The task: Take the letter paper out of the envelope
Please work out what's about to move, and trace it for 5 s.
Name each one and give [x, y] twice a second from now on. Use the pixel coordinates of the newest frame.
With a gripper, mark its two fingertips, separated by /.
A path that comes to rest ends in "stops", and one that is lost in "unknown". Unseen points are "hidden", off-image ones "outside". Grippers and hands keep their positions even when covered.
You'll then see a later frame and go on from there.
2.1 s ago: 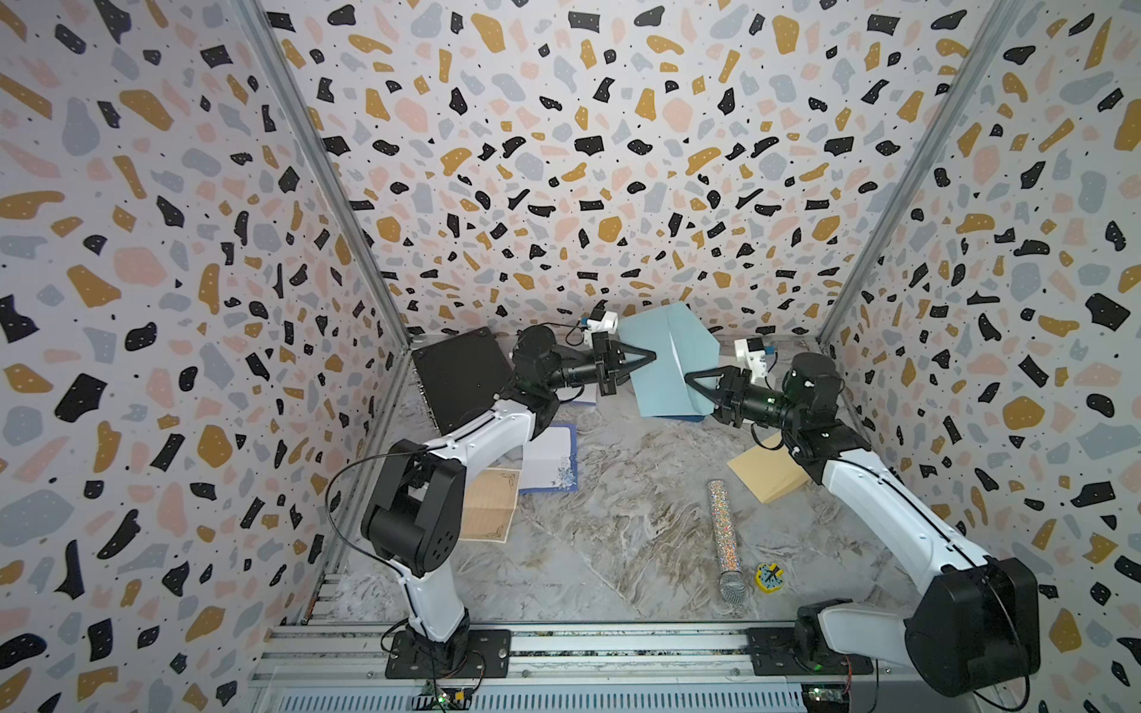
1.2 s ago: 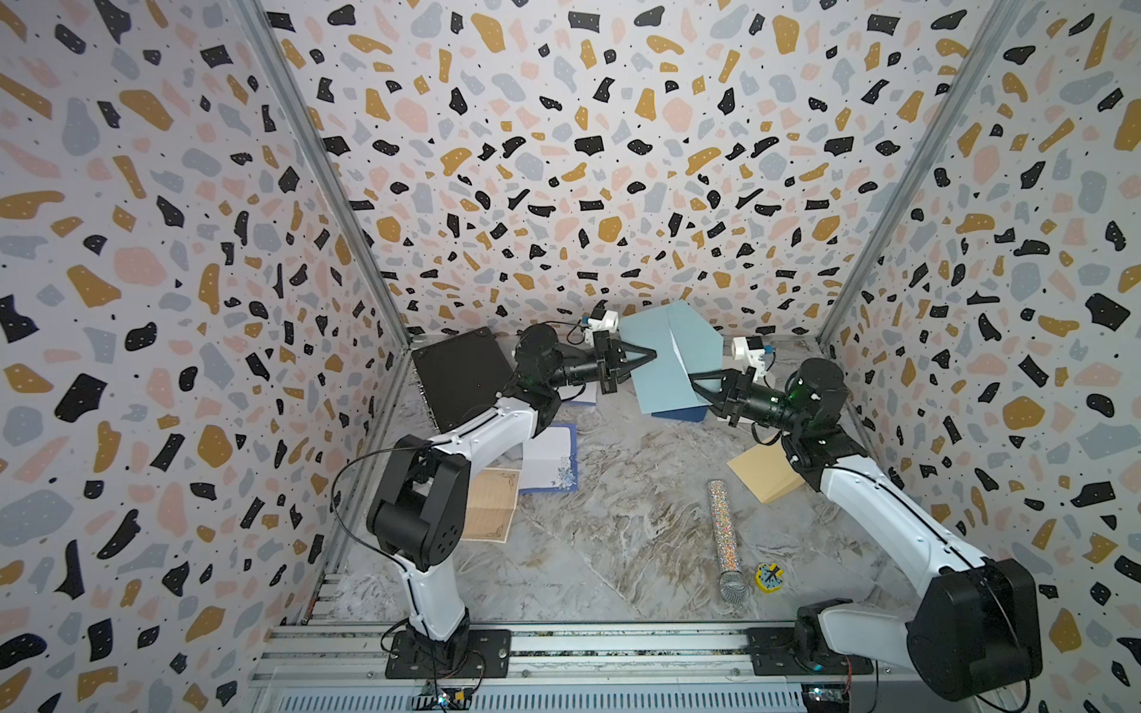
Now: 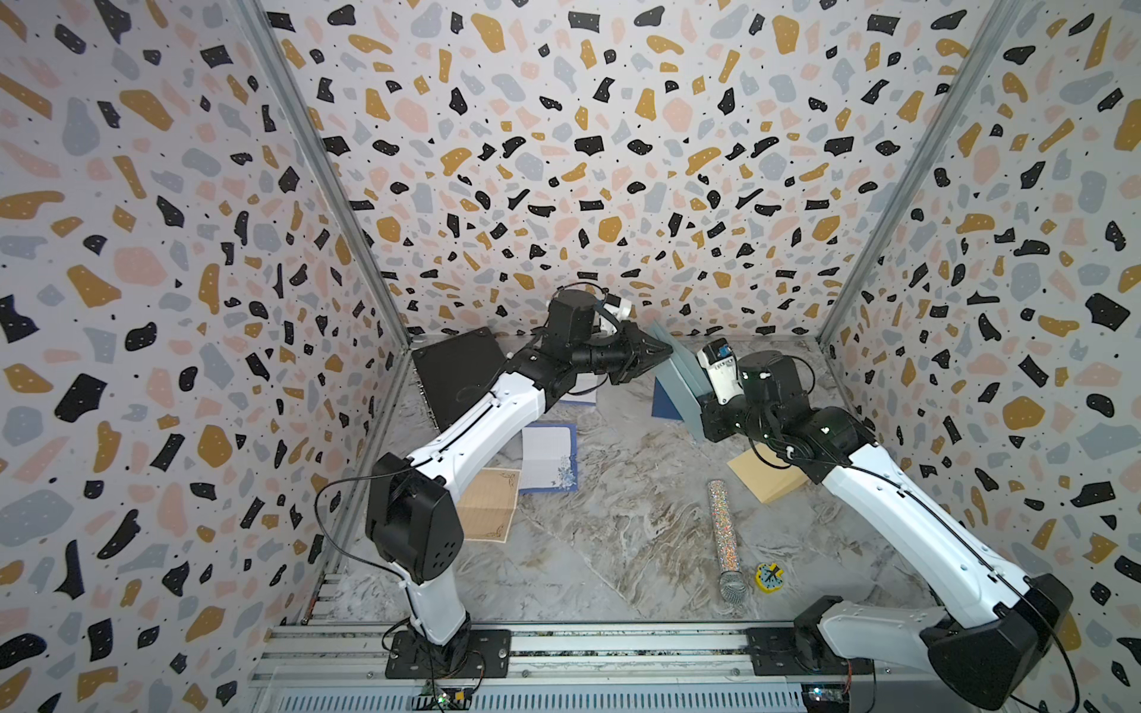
light blue envelope: [679, 380] [675, 381] [671, 381] [669, 381] [670, 386] [679, 407] [689, 428] [672, 450] [653, 463] stops
green-bordered white letter paper: [672, 374] [668, 376] [664, 376] [663, 376] [664, 377] [666, 377] [652, 366] [635, 390] [629, 402] [637, 401] [649, 396]
robot's left gripper: [670, 354]/[673, 350] [670, 364]/[674, 359] [671, 380]/[680, 371] [670, 386]/[676, 382] [673, 384]/[673, 383] [673, 384]/[674, 383] [647, 363]/[648, 363] [617, 398]/[618, 397] [618, 401]/[618, 401] [625, 402]/[626, 401] [635, 393]/[636, 392]
robot's right gripper: [701, 399]/[702, 399] [695, 401]/[697, 400] [694, 405]/[695, 404] [691, 407]/[692, 407] [692, 408]/[693, 408] [695, 419]/[696, 419] [702, 440]/[703, 441] [677, 461]/[678, 461] [688, 475]/[699, 481] [689, 416]/[706, 428] [677, 405]/[687, 421]

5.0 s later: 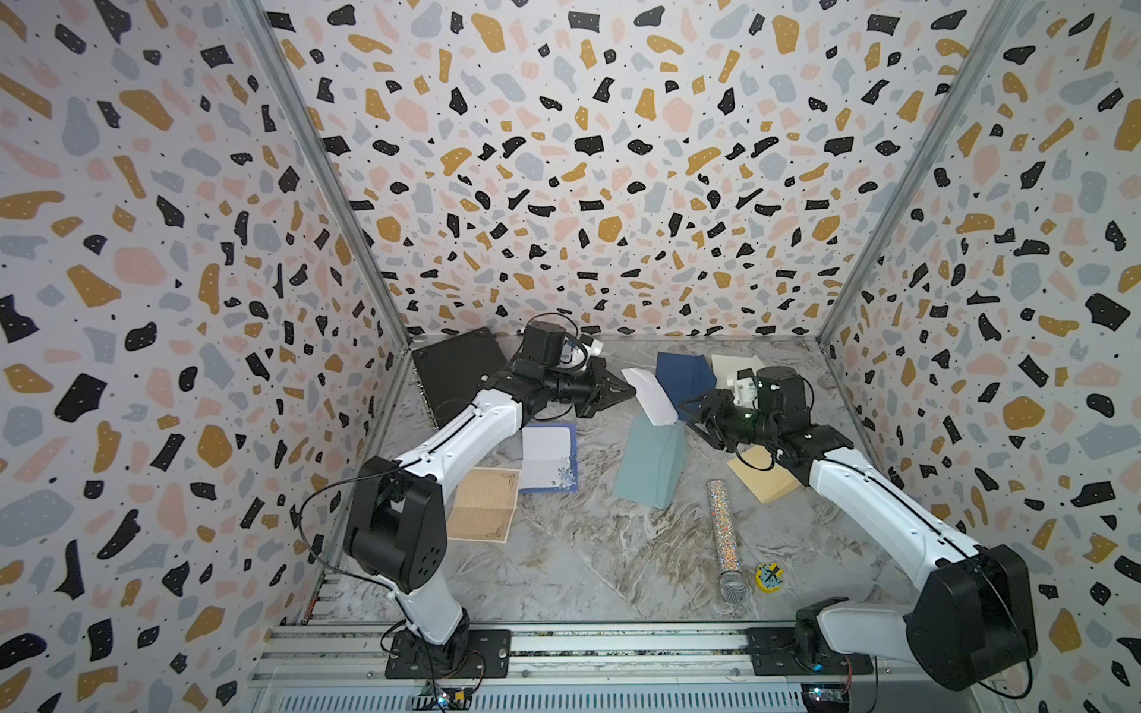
green-bordered white letter paper: [649, 396] [656, 396] [655, 397] [660, 401] [663, 404] [669, 406] [672, 405] [673, 399] [674, 392] [675, 385] [673, 405]
robot's left gripper: [635, 393]/[636, 392] [641, 394]/[641, 393] [642, 394]/[642, 394] [645, 397]/[646, 397] [647, 400]/[647, 400] [650, 405]/[650, 404] [651, 405]/[651, 405] [654, 399]/[654, 398] [660, 391]/[661, 390] [642, 383]/[648, 363] [620, 392]/[628, 371]
robot's right gripper: [677, 405]/[687, 421] [674, 405]/[679, 418] [681, 415]/[692, 430] [679, 411]/[687, 423] [682, 416]/[690, 426] [684, 410]/[692, 419] [680, 395]/[685, 407] [679, 387]/[681, 399] [680, 400]/[680, 401] [686, 393]/[687, 393] [681, 435]/[681, 434]

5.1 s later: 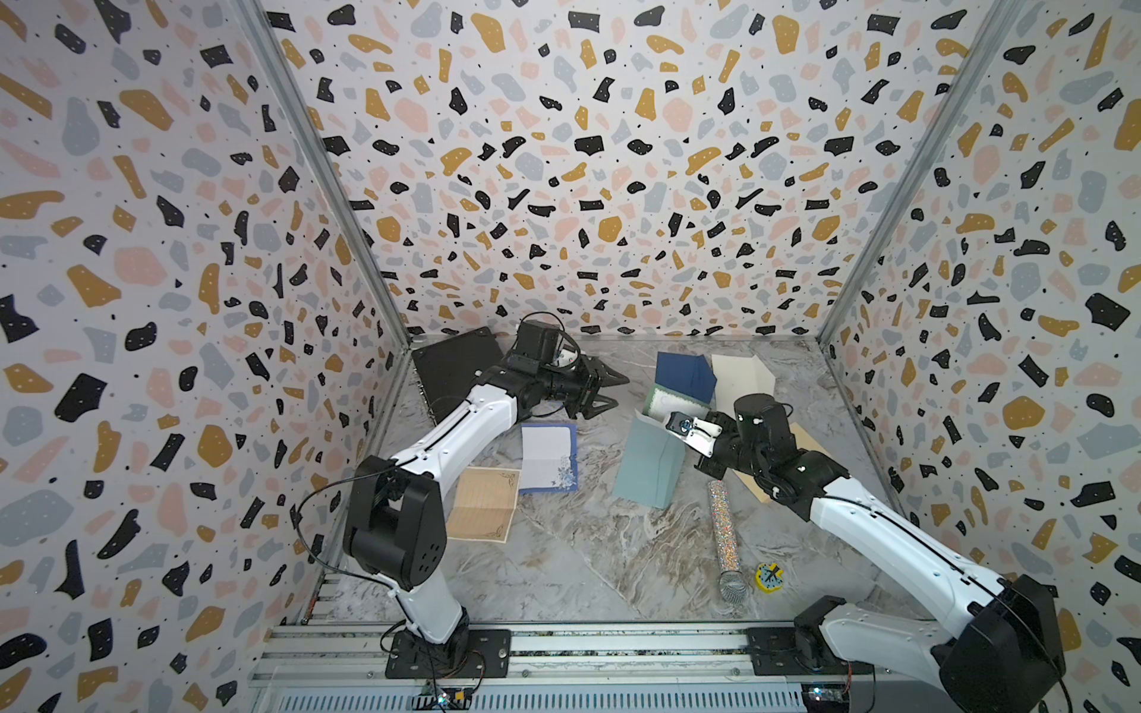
green-bordered white letter paper: [672, 410] [663, 417] [665, 409] [667, 401] [660, 408] [654, 415] [658, 412] [653, 412] [649, 412] stops
robot's left gripper: [619, 403]/[629, 382] [619, 430]/[634, 410] [629, 435]/[641, 416] [612, 418]/[624, 398] [620, 428]/[632, 407] [627, 439]/[638, 421] [631, 435]/[641, 419] [634, 438]/[640, 427] [638, 423]/[638, 422] [637, 403]/[637, 402] [633, 409]/[633, 408]
robot's right gripper: [679, 435]/[679, 433] [670, 436]/[671, 435] [667, 429]/[667, 427] [672, 422]/[672, 421] [667, 432]/[667, 430] [665, 437]/[665, 435] [666, 429]/[666, 428] [661, 420]/[662, 419] [663, 424]/[663, 423] [661, 451]/[669, 434] [659, 447]/[673, 431]

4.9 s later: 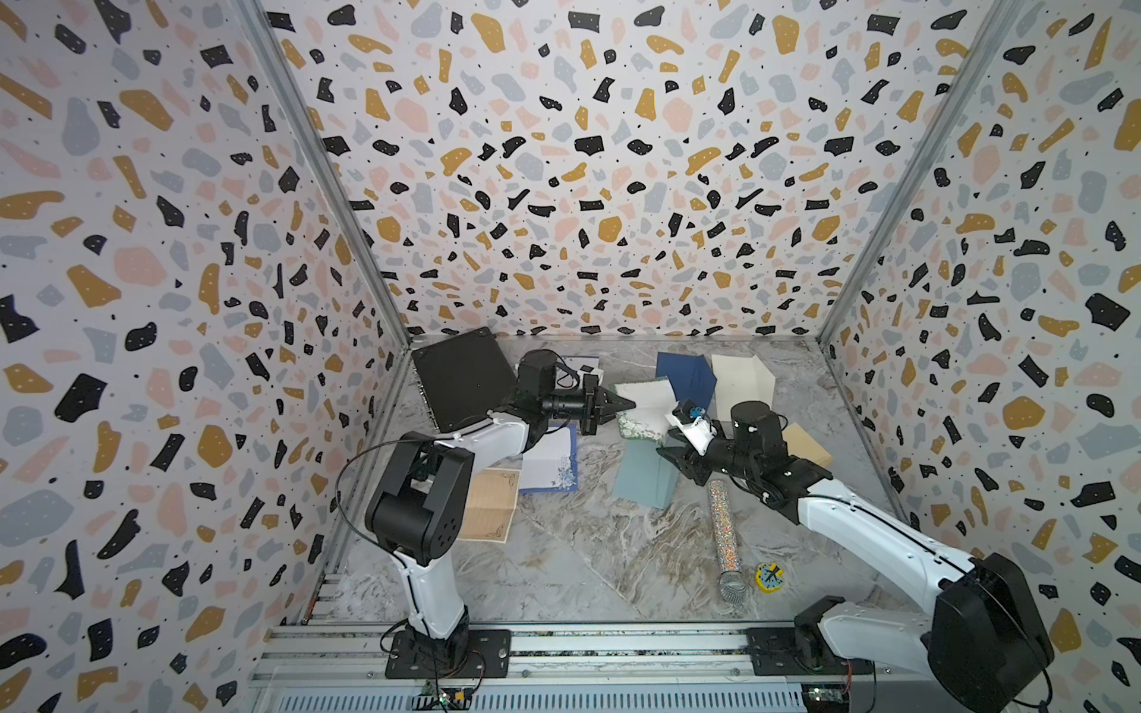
green-bordered white letter paper: [647, 410] [629, 440] [611, 505] [599, 533] [594, 540] stops
robot's left gripper: [636, 408]/[636, 407] [614, 440]/[615, 440] [600, 506]/[600, 505] [585, 526]/[586, 526] [581, 535]/[582, 535] [572, 536]/[582, 536] [556, 538]/[575, 537] [544, 527]/[577, 523] [503, 493]/[551, 482] [432, 461]/[485, 448] [412, 467]/[459, 456]
robot's right gripper: [658, 450]/[669, 434] [690, 429]/[715, 420] [687, 447]/[710, 442] [681, 460]/[702, 455] [681, 492]/[700, 489] [679, 502]/[699, 499] [679, 509]/[699, 507] [681, 502]/[702, 498] [687, 483]/[723, 476] [716, 416]/[767, 411] [741, 440]/[788, 437]

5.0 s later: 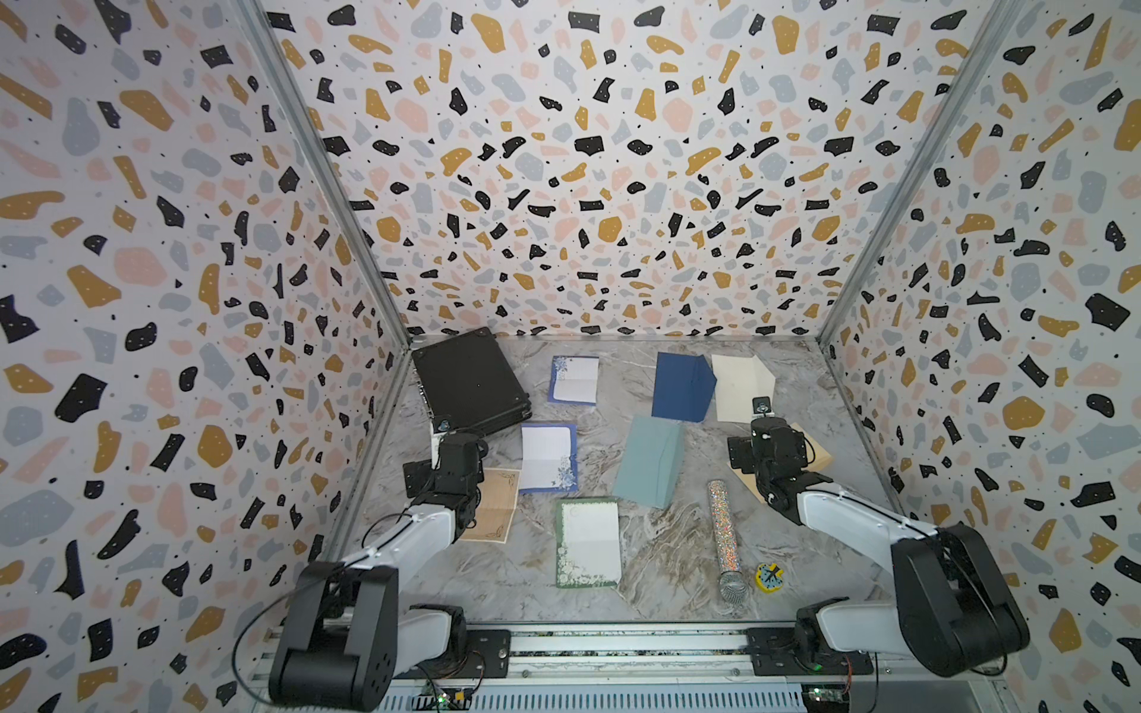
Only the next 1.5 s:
robot's right gripper: [741, 440]/[788, 437] [762, 450]/[808, 452] [764, 436]/[810, 442] [764, 439]/[810, 445]

